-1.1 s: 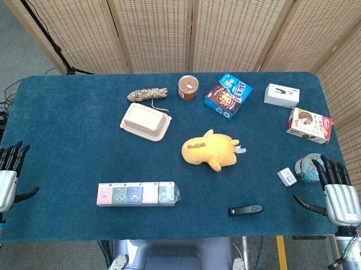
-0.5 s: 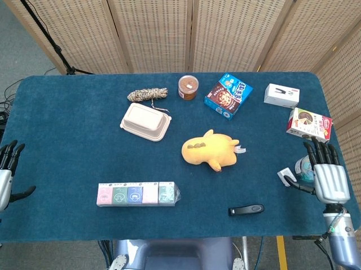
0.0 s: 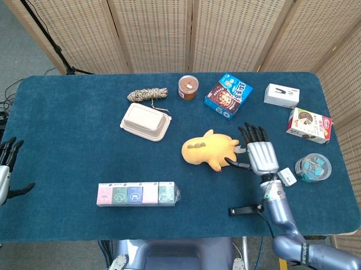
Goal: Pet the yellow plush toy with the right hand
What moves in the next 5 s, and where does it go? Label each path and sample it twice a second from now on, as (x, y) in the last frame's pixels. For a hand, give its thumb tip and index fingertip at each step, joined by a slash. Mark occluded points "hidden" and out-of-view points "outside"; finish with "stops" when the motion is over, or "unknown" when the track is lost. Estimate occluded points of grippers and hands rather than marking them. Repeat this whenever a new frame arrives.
left robot hand: (34, 183)/(23, 141) (34, 183)/(22, 140) (31, 183)/(18, 140) (28, 183)/(14, 139) (29, 183)/(15, 139) (32, 184)/(19, 141) (32, 184)/(20, 141) (30, 184)/(16, 140) (31, 184)/(17, 140) (33, 184)/(21, 141) (33, 184)/(20, 141)
right robot hand: (225, 158)/(239, 127) (189, 154)/(202, 126) (166, 152)/(178, 124) (159, 152)/(171, 123) (170, 149)/(183, 122) (189, 147)/(202, 123) (182, 152)/(193, 127) (166, 156)/(176, 128) (178, 150)/(190, 124) (194, 145)/(205, 123) (177, 152)/(187, 126)

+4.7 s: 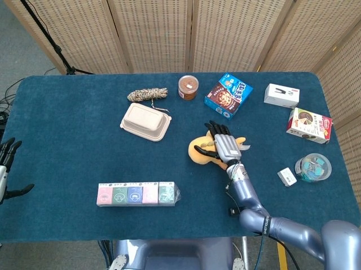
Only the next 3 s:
right robot hand: (194, 146)/(205, 124) (166, 155)/(175, 127) (161, 158)/(170, 129) (175, 152)/(186, 126) (195, 141)/(206, 118) (190, 145)/(201, 119) (196, 154)/(206, 122)

